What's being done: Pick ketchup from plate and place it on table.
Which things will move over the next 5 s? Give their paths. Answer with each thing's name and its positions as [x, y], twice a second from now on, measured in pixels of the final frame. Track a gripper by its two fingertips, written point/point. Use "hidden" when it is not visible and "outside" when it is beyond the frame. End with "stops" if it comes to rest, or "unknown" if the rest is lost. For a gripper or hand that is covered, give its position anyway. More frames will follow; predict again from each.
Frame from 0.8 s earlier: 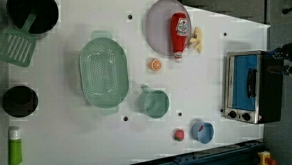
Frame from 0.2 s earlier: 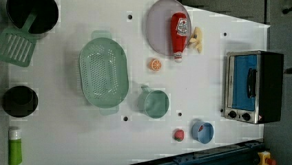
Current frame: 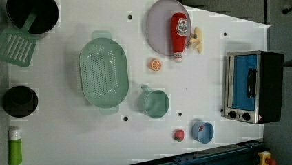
red ketchup bottle: [179, 35] [179, 35] [179, 35] [179, 35] [179, 35] [181, 35] [184, 35] [190, 39] [205, 55] [219, 70] [217, 83]
black robot gripper: outside [242, 52]/[252, 71] [203, 50]/[217, 61] [191, 46]/[197, 53] [180, 43]/[178, 44] [176, 41]/[171, 39] [178, 40]/[175, 38] [183, 44]/[182, 42] [197, 58]/[197, 57] [210, 73]/[212, 72] [208, 85]/[211, 84]

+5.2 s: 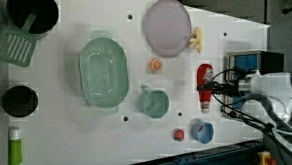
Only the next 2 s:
red ketchup bottle: [205, 86] [199, 88] [192, 89] stops
black robot gripper: [197, 88]/[200, 87] [211, 82]/[219, 87] [225, 76]/[237, 87] outside outside

